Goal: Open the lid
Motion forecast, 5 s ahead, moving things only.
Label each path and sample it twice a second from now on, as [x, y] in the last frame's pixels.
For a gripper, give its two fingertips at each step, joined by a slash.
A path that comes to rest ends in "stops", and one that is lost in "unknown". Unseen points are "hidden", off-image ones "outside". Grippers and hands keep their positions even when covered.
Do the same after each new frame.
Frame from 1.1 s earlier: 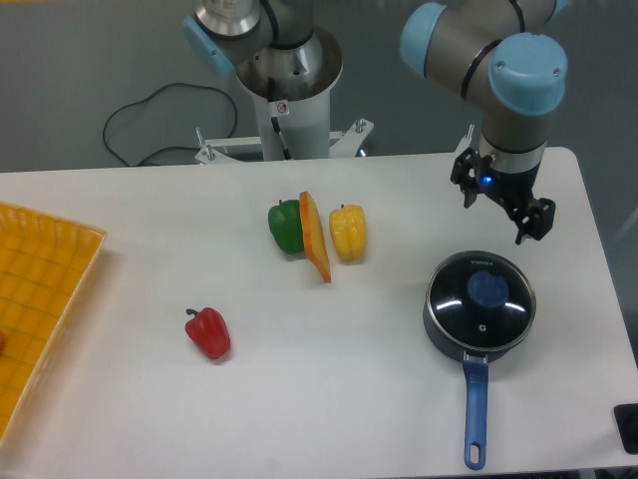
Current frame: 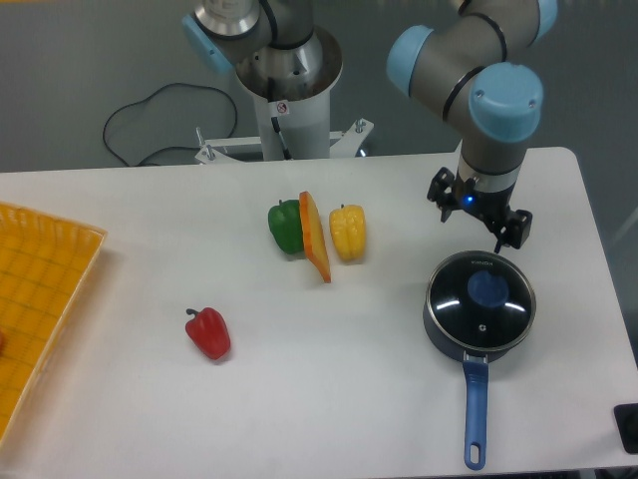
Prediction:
glass lid with blue knob: [480, 299] [480, 299] [480, 299] [480, 299] [480, 299] [480, 299] [480, 299] [478, 297] [474, 290] [455, 278] [427, 264]
gripper: [498, 245]/[448, 218] [504, 261]/[449, 241] [510, 287]/[454, 266] [518, 300]/[463, 277] [518, 302]/[463, 279] [517, 303]/[462, 281] [511, 302]/[462, 281] [503, 301]/[467, 285] [503, 293]/[467, 277] [480, 277]/[445, 260] [442, 263]/[409, 244]

